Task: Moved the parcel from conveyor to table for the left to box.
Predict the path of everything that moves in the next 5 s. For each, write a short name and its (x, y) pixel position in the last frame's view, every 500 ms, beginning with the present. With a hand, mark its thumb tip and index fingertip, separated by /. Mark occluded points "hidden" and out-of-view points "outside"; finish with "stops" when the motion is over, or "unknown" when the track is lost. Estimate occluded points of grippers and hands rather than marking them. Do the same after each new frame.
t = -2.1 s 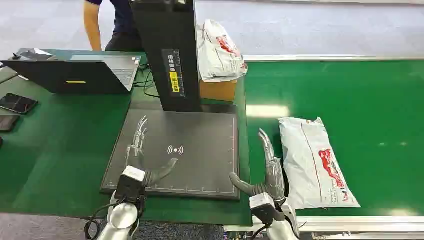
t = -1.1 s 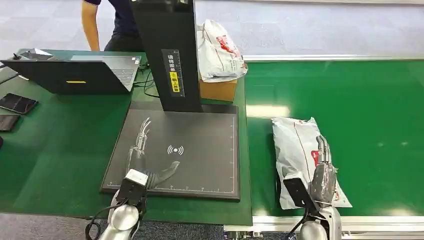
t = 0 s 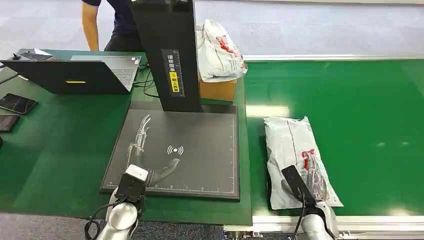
white plastic parcel with red print: (297, 164) (292, 163) (289, 161) (293, 163) (297, 151) (275, 142) (237, 142) (205, 142) (199, 148) (198, 152) (199, 153)
left robot hand: (179, 159)/(150, 116) (179, 158)/(149, 115) (178, 157)/(148, 115) (177, 158)/(147, 115) (175, 160)/(144, 117) (172, 162)/(140, 120) (168, 164)/(135, 122) (165, 166)/(130, 125) (164, 170)/(128, 129) (167, 166)/(132, 123) (170, 168)/(137, 124)
right robot hand: (282, 181)/(305, 153) (277, 175)/(295, 153) (277, 170)/(290, 156) (280, 171)/(295, 161) (286, 166)/(302, 154) (271, 163)/(284, 147) (242, 164)/(250, 145) (217, 165)/(221, 143) (209, 165)/(210, 139) (198, 174)/(197, 130) (210, 179)/(220, 132)

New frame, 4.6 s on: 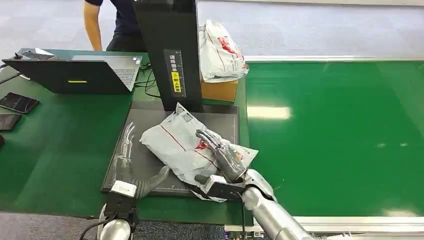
white plastic parcel with red print: (199, 153) (199, 153) (199, 153) (199, 153) (199, 153) (199, 153) (193, 153) (182, 152) (172, 152) (145, 145) (114, 137)
left robot hand: (168, 166)/(134, 123) (171, 168)/(138, 124) (173, 170)/(142, 124) (178, 169)/(150, 121) (199, 167)/(191, 118) (211, 172)/(219, 130) (207, 171)/(214, 136) (197, 165)/(197, 136) (187, 160)/(180, 135) (158, 149)/(145, 131) (124, 138)/(106, 126)
right robot hand: (196, 177)/(197, 131) (214, 180)/(226, 133) (231, 182)/(255, 134) (246, 184)/(281, 136) (246, 184)/(281, 138) (246, 185)/(281, 141) (249, 188)/(285, 145) (252, 193)/(289, 149) (255, 197)/(292, 154) (253, 196)/(289, 152) (250, 193)/(284, 149)
human hand: outside outside outside (123, 52)/(119, 60) (123, 52)/(120, 60) (124, 50)/(118, 59) (125, 39)/(120, 45) (127, 24)/(125, 25) (128, 8)/(130, 5) (127, 4)/(130, 3) (125, 3)/(128, 5)

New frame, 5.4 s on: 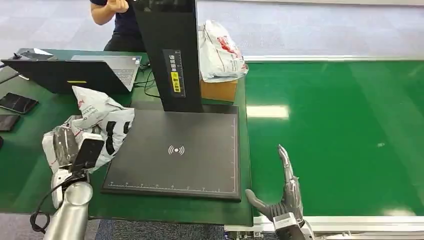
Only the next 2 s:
white plastic parcel with red print: (89, 131) (62, 143) (60, 152) stops
left robot hand: (96, 129)/(74, 121) (73, 128)/(38, 112) (111, 135)/(72, 120) (135, 146)/(97, 123) (145, 154)/(107, 124)
right robot hand: (247, 190)/(280, 146) (231, 184)/(259, 139) (224, 179)/(249, 134) (227, 178)/(252, 134) (231, 178)/(255, 135)
human hand: (124, 2)/(127, 7) (120, 1)/(123, 3) outside outside (115, 52)/(111, 56)

